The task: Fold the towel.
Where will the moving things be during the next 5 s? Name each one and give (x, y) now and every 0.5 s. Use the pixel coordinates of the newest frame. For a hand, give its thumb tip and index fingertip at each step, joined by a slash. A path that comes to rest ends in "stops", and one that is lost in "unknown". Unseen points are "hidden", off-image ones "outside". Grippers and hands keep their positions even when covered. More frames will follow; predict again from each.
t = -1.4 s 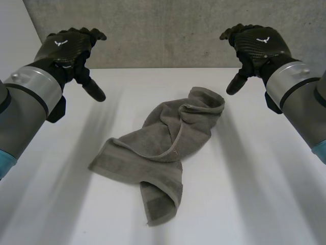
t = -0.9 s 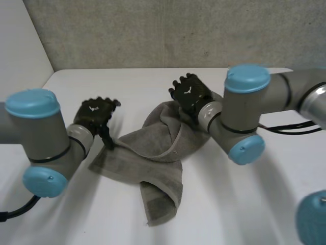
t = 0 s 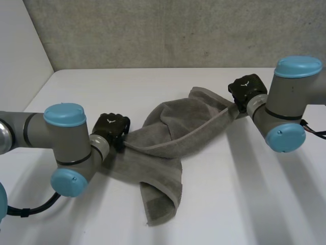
gray towel: (166, 147) (167, 143) (194, 15) (179, 71) (166, 93) (158, 14) (159, 56) (160, 99) (160, 119) (169, 119) (177, 139)
left hand: (120, 150)/(126, 134) (125, 131)/(130, 115) outside outside (74, 51)/(79, 36) outside outside (86, 148)/(93, 133) (86, 155)/(94, 140) (67, 144)/(78, 122) (78, 146)/(94, 126)
right hand: (240, 111)/(235, 102) (249, 97)/(241, 88) outside outside (262, 37)/(243, 24) outside outside (261, 132)/(252, 121) (267, 131)/(258, 120) (293, 119)/(281, 107) (289, 124)/(275, 111)

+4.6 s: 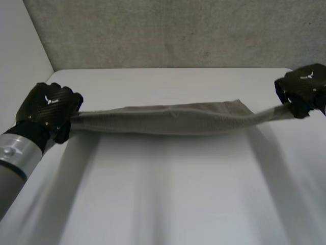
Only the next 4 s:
gray towel: (171, 119) (178, 144) (173, 141) (169, 138) (170, 138) (172, 138) (166, 141) stops
left hand: (62, 140)/(74, 117) (81, 148)/(99, 128) (92, 128)/(110, 95) (101, 113)/(117, 67) (101, 122)/(107, 61) (105, 138)/(107, 83) (105, 134)/(107, 79) (113, 140)/(119, 86) (126, 151)/(139, 98)
right hand: (299, 116)/(286, 104) (287, 126)/(273, 113) (272, 102)/(258, 73) (262, 98)/(246, 56) (267, 156)/(246, 122) (258, 153)/(247, 136) (173, 160)/(156, 141) (173, 166)/(155, 144) (230, 170)/(213, 146)

